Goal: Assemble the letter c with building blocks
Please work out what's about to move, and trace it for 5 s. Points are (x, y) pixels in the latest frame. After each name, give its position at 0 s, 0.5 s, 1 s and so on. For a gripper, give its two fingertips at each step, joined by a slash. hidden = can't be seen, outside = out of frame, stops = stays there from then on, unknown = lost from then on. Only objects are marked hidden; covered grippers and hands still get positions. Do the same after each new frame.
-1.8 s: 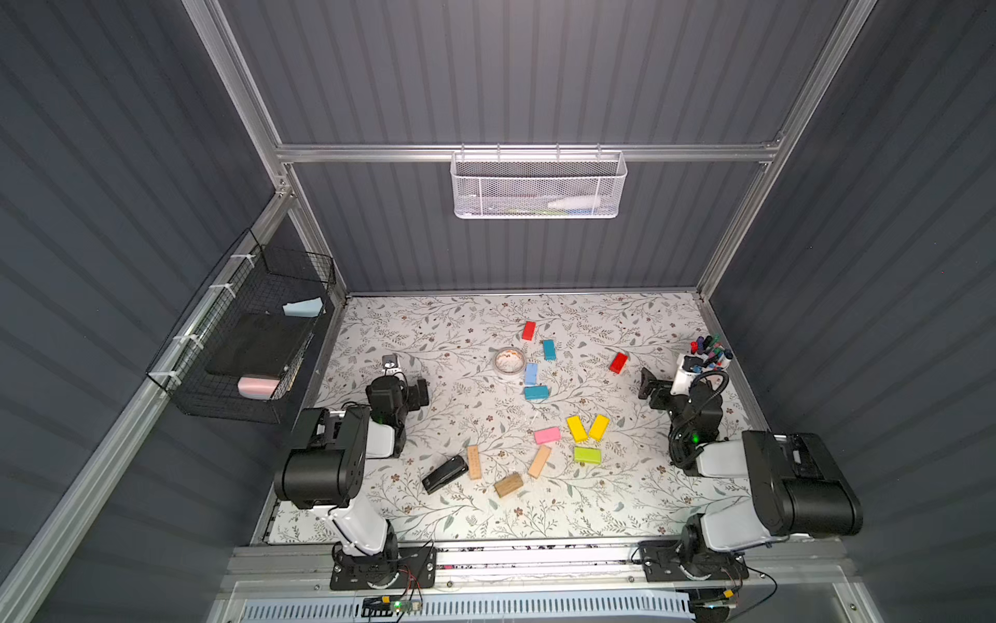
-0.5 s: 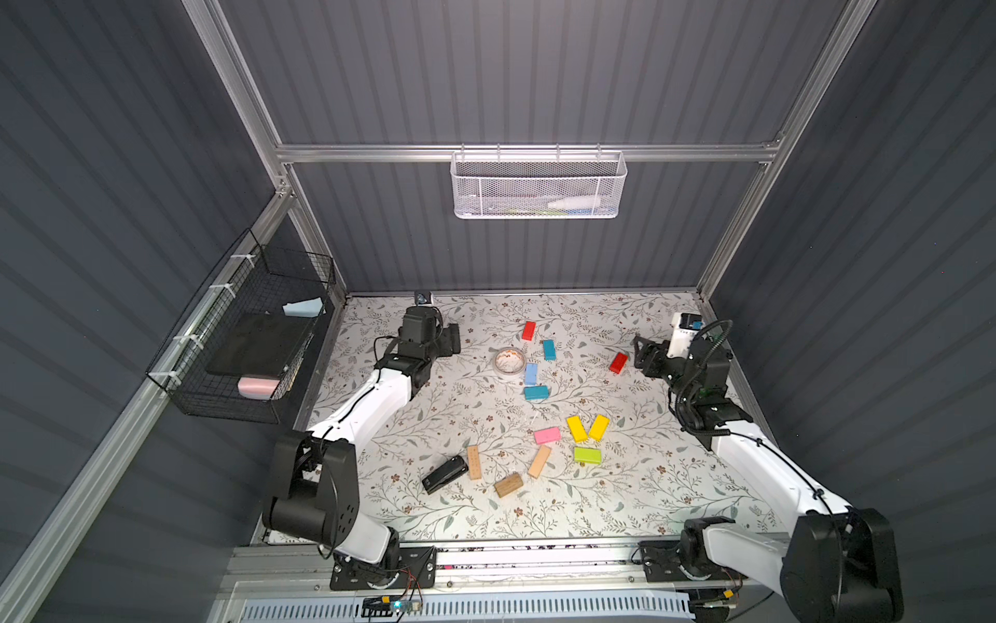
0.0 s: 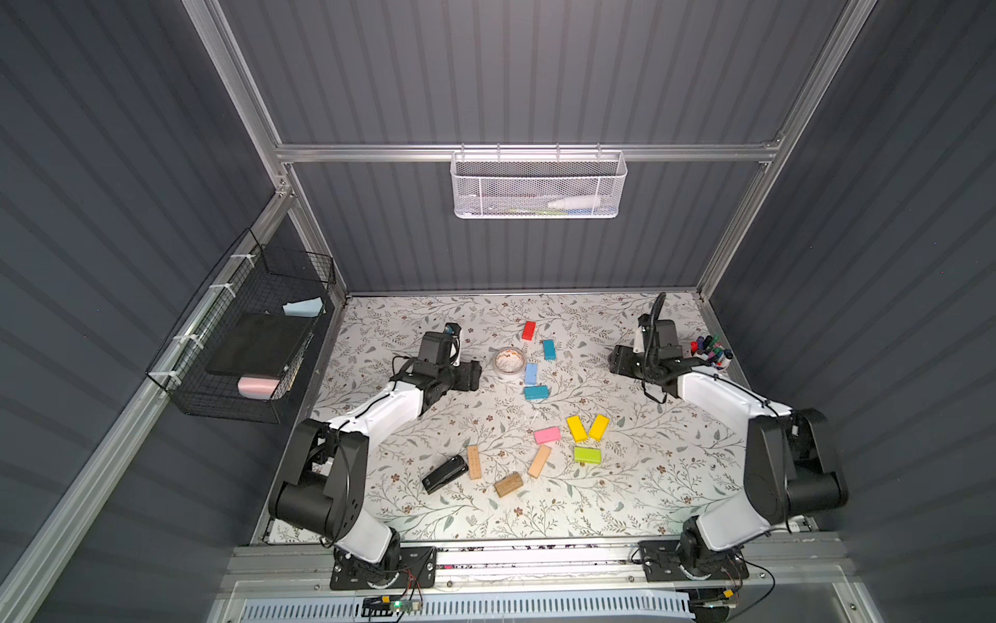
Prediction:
red block: hidden (618, 363) (618, 363) (619, 364) (609, 366) (598, 371) (593, 376) stops
left gripper: (478, 363)/(475, 389) (484, 371)/(478, 396) (484, 373)/(478, 399) (488, 378)/(481, 405) (488, 384)/(482, 411) (487, 386)/(481, 413) (487, 386)/(481, 413) (489, 386)/(482, 413) (496, 390)/(486, 416) stops
right gripper: (616, 347)/(610, 371) (612, 355)/(626, 369) (612, 356)/(626, 369) (612, 359)/(627, 368) (601, 364)/(617, 369) (590, 369)/(605, 371) (585, 374)/(601, 376) (584, 377)/(601, 378) (569, 356)/(588, 359) (548, 343)/(569, 346) (542, 345)/(561, 347)

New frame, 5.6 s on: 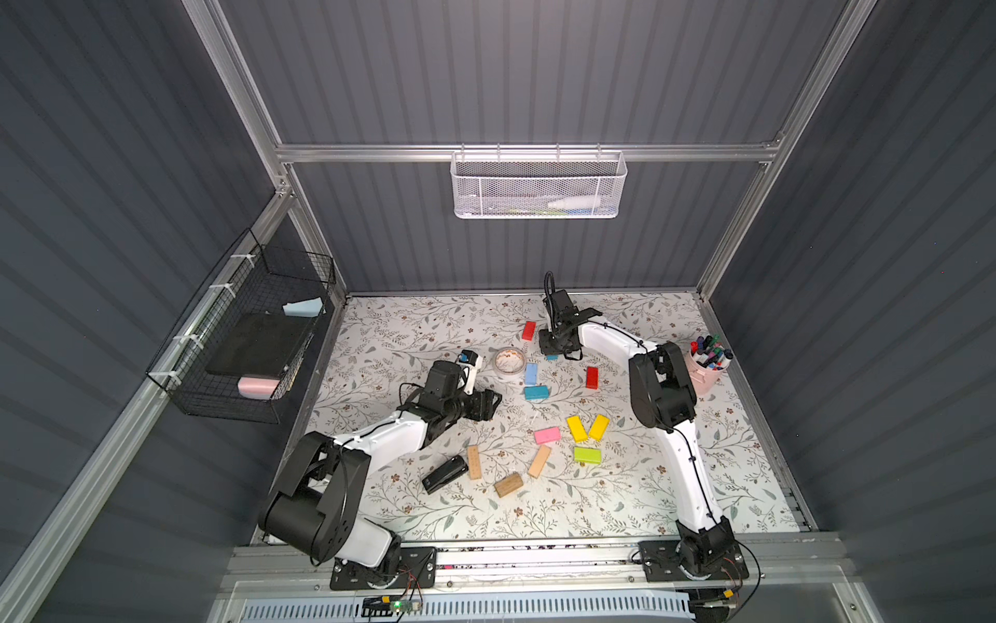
teal block: (551, 352) hidden (596, 345) (602, 350) (603, 355) stops
right gripper: (542, 349)/(559, 350) (566, 339)/(575, 347) (599, 337)/(594, 353) (605, 342)/(600, 358) (606, 348)/(600, 363) (603, 352)/(598, 366) (602, 352)/(598, 366) (602, 352)/(598, 367) (601, 348)/(596, 364) (596, 338)/(591, 357) (592, 328)/(586, 349)

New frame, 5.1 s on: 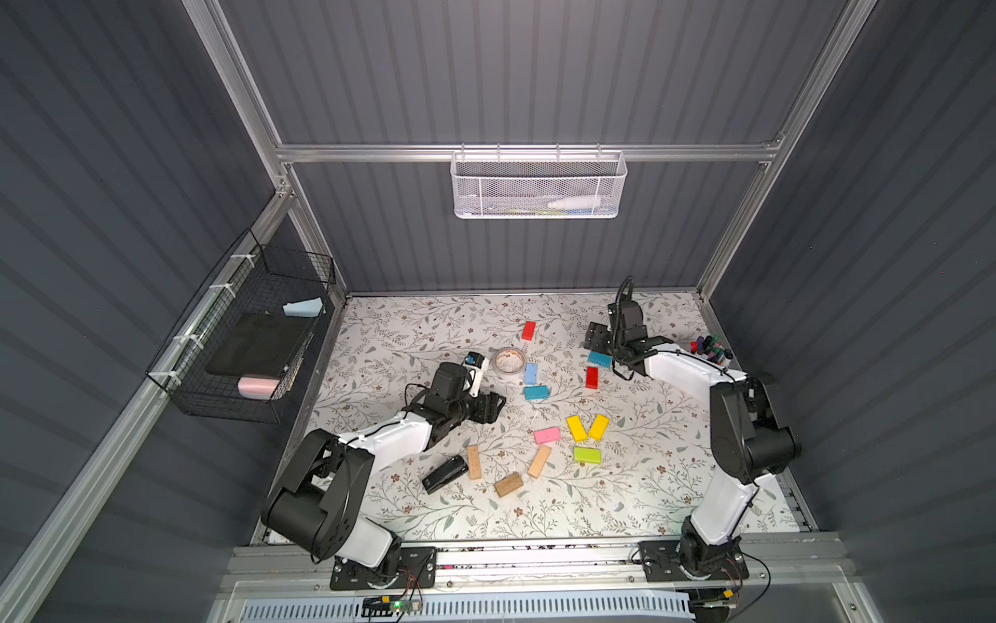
right gripper: (591, 326)/(585, 347) (586, 344)/(586, 361) (582, 361)/(594, 371) (579, 376)/(600, 380) (581, 377)/(600, 380) (583, 373)/(600, 377) (583, 371)/(601, 375) (586, 376)/(602, 379) stops

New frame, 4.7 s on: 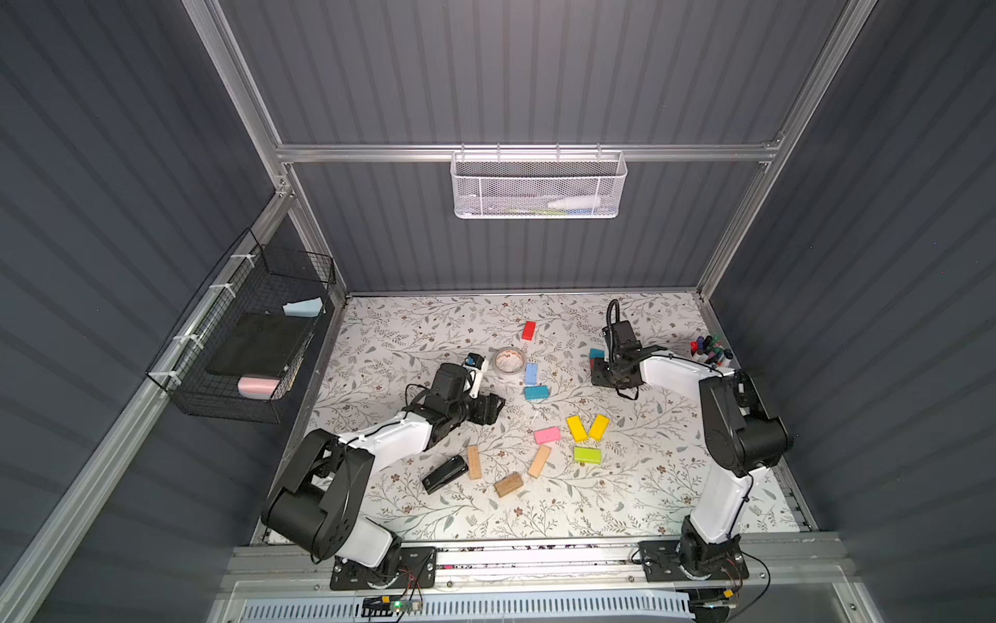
yellow block: (599, 427) (599, 427) (599, 427) (599, 427) (599, 427) (599, 427) (599, 427) (589, 413) (567, 402) (549, 400) (549, 400)
right gripper: (591, 382)/(604, 383) (588, 380)/(600, 383) (587, 384)/(601, 387) (588, 402)/(607, 407) (590, 419)/(610, 426) (590, 425)/(609, 433) (590, 427)/(608, 434) (602, 416)/(616, 422) (598, 399)/(611, 408) (574, 389)/(587, 402) (544, 392)/(563, 406)

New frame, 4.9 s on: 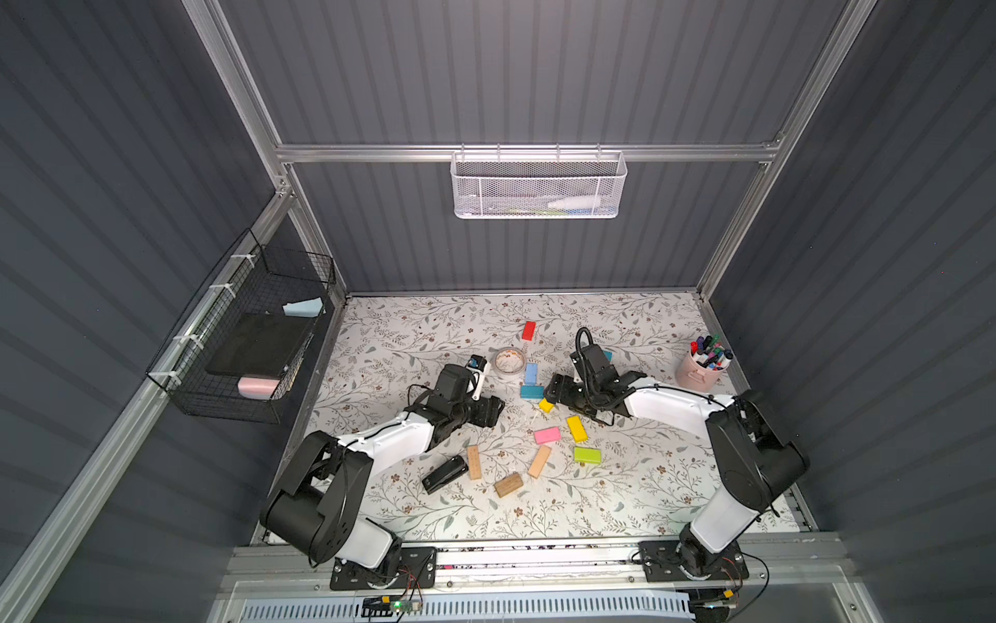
yellow block: (549, 400) (549, 400) (550, 401) (559, 403) (582, 406) (603, 407) (602, 402) (599, 395) stops
right gripper: (546, 391)/(563, 405) (537, 396)/(560, 408) (539, 398)/(560, 408) (549, 399)/(566, 407) (571, 402)/(590, 408) (592, 404)/(611, 407) (591, 400)/(609, 402) (590, 393)/(607, 394) stops

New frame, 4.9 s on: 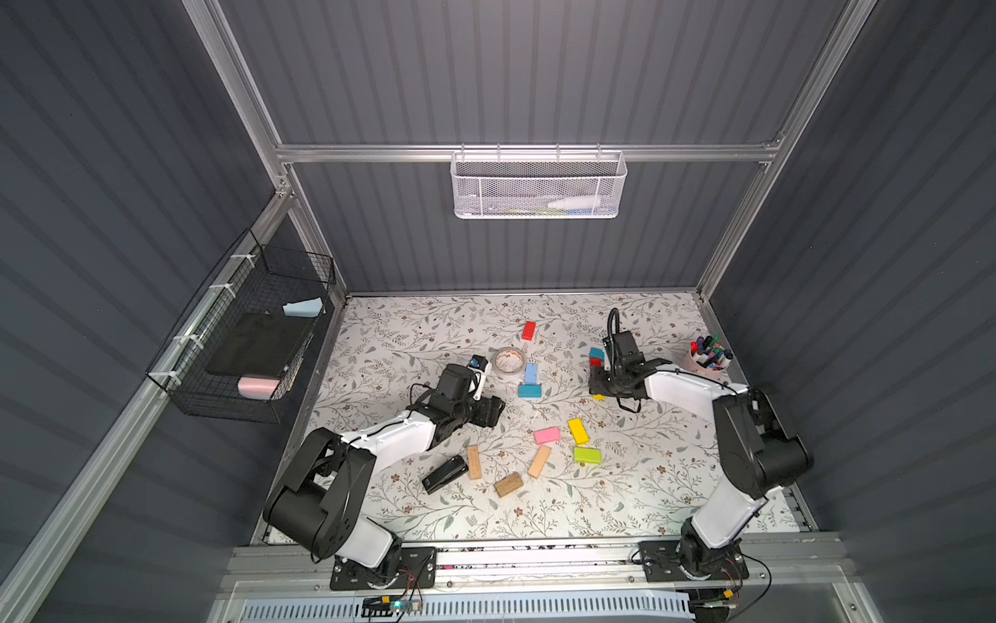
yellow block: (579, 431) (579, 431) (579, 431) (579, 431) hidden hidden (617, 429) (619, 426) (613, 422) (606, 419) (602, 416)
right gripper: (590, 386)/(610, 389) (580, 403)/(598, 413) (573, 422)/(593, 421) (572, 431)/(591, 428) (576, 436)/(593, 432) (588, 436)/(605, 433) (609, 426)/(625, 432) (611, 420)/(626, 431) (607, 414)/(623, 426) (600, 411)/(616, 423) (595, 410)/(611, 422)

